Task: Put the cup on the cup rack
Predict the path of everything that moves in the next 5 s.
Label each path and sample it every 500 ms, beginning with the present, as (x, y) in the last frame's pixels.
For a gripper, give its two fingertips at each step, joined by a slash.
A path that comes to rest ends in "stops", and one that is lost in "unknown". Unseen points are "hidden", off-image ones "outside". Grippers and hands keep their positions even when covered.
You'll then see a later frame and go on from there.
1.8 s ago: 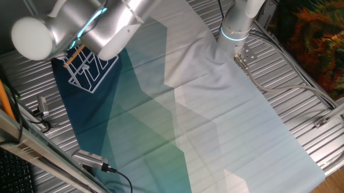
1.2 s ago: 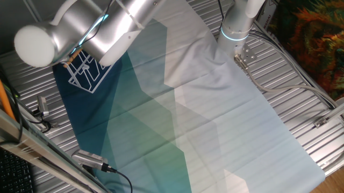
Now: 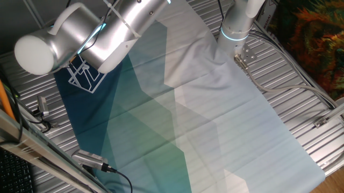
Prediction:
gripper: (104, 25)/(101, 24) (104, 25)/(101, 24) (106, 24)/(102, 23) (110, 31)/(106, 30) (111, 33)/(107, 32) (110, 33)/(107, 32) (111, 32)/(107, 31) (111, 32)/(108, 30) (111, 27)/(107, 26) (109, 17)/(106, 16) (110, 16)/(106, 15)

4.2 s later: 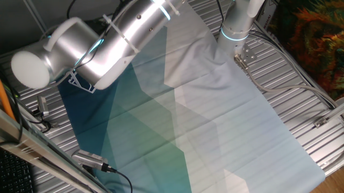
clear plastic cup: hidden hidden (112, 19) (113, 19) (114, 19) (114, 18) (114, 18) (111, 19) (111, 30) (111, 41) (112, 44)
gripper: (110, 25)/(107, 23) (109, 16)/(106, 15) (109, 16)/(106, 15) (110, 16)/(106, 14) (110, 16)/(106, 15) (109, 16)/(106, 14) (109, 15)/(105, 14) (110, 15)/(107, 13) (112, 17)/(109, 15) (115, 29)/(112, 27) (116, 32)/(113, 30)

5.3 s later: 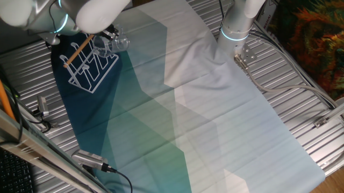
clear plastic cup: (112, 45) (112, 46) (112, 46) (112, 46) (111, 46) (111, 46) (111, 47) (112, 49) (114, 54) (117, 58) (120, 61)
gripper: (116, 33)/(113, 31) (117, 34)/(114, 32) (116, 34)/(113, 32) (116, 34)/(114, 32) (116, 34)/(113, 32) (117, 33)/(114, 32) (116, 33)/(113, 32) (117, 35)/(114, 34) (119, 41)/(116, 39) (124, 46)/(121, 44) (125, 50)/(122, 48)

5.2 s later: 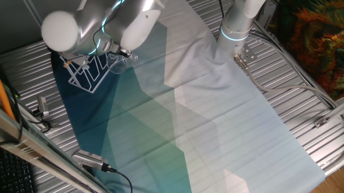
clear plastic cup: (121, 63) (122, 66) (123, 68) (124, 71) (125, 72) (125, 72) (125, 72) (125, 72) (125, 72) hidden hidden
gripper: (127, 50)/(124, 49) (127, 54)/(124, 53) (129, 58)/(126, 56) (129, 59)/(126, 57) stops

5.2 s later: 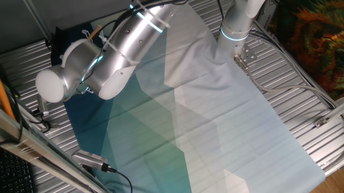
gripper: (130, 60)/(128, 58) (131, 60)/(128, 58) (129, 62)/(126, 61) (129, 62)/(126, 61) (129, 62)/(127, 60) (129, 64)/(125, 62) (130, 62)/(126, 60) (132, 59)/(128, 57) (135, 57)/(129, 54) stops

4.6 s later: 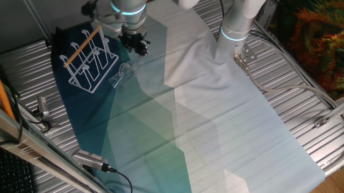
gripper: (139, 56)/(131, 52) (135, 59)/(127, 55) (130, 59)/(121, 56) (125, 61)/(118, 58) (124, 62)/(117, 59) (124, 62)/(117, 59) (124, 62)/(117, 59) (124, 62)/(117, 59) (121, 64)/(117, 62) (122, 63)/(118, 60) (125, 62)/(122, 60)

